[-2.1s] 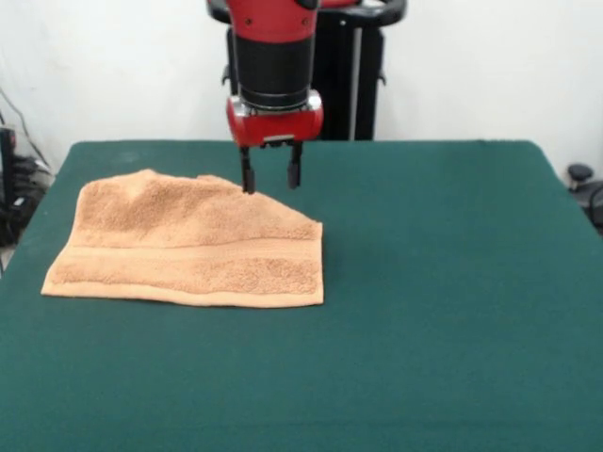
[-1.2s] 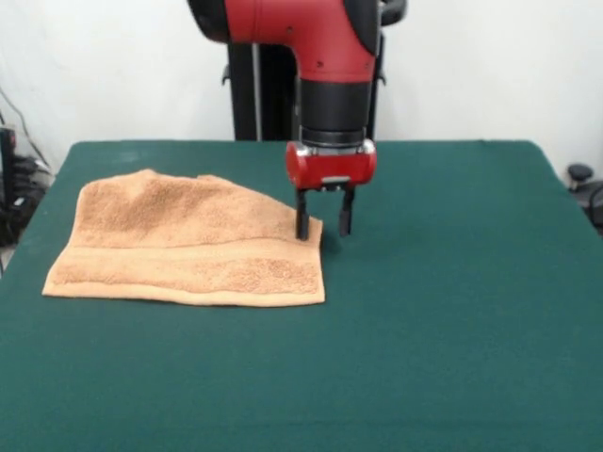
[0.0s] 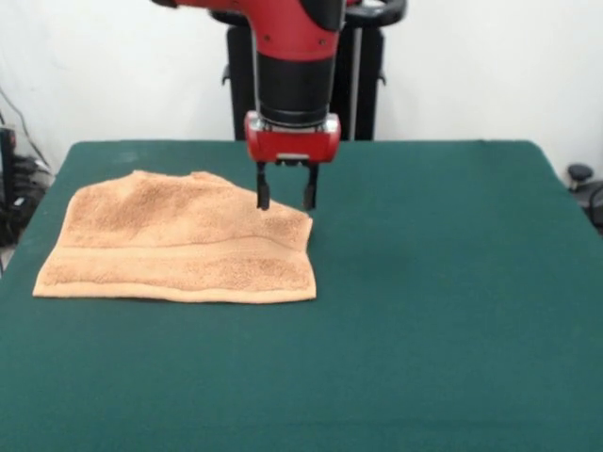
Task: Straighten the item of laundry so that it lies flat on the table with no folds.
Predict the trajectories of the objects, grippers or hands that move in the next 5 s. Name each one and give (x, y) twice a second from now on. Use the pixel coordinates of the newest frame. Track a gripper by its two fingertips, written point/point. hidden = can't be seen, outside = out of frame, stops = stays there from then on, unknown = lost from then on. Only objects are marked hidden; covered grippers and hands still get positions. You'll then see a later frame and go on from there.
gripper: (307, 208)/(274, 207) (304, 197)/(269, 197) (322, 227)/(289, 229) (340, 250)/(309, 252) (321, 230)/(290, 231) (277, 197)/(243, 196) (294, 210)/(261, 210) (320, 234)/(289, 235) (319, 240)/(288, 242) (267, 225)/(234, 224) (245, 226)/(210, 224)

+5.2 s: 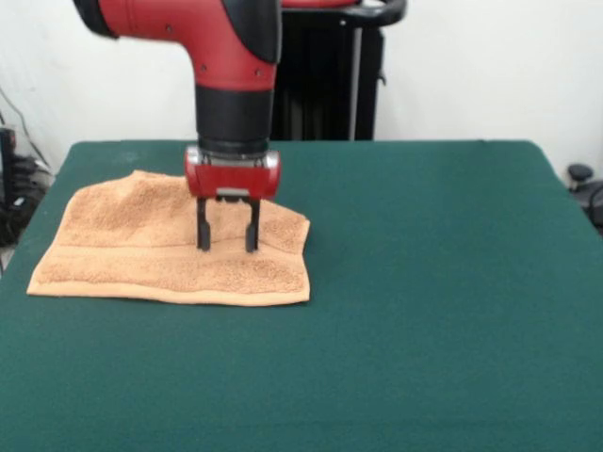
orange towel: (171, 243) (171, 246) (172, 246) (174, 251) (186, 282) (194, 305) (196, 314) (198, 321) (198, 328) (195, 331) (193, 331)
gripper: (248, 243)/(214, 242) (258, 280)/(224, 279) (258, 280)/(224, 280) (258, 286)/(224, 286) (272, 337)/(235, 337) (283, 369)/(244, 369) (284, 382)/(244, 381) (278, 391)/(238, 386) (267, 408)/(228, 394) (259, 414)/(220, 397) (247, 407)/(210, 390)

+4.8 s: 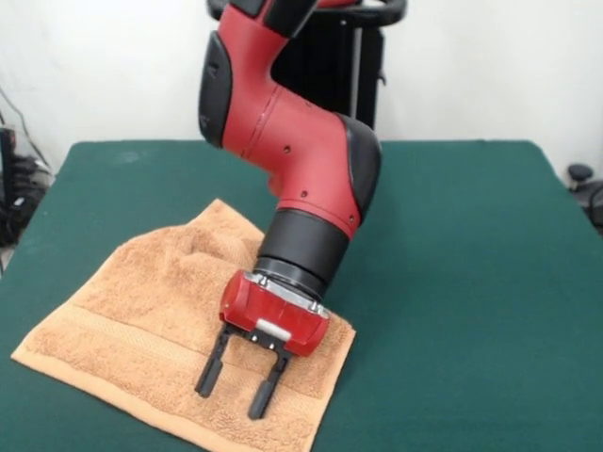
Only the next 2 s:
gripper: (250, 412)/(212, 395) (227, 365)/(190, 350) (180, 317)/(141, 300) (188, 300)/(150, 287) (239, 242)/(206, 232)

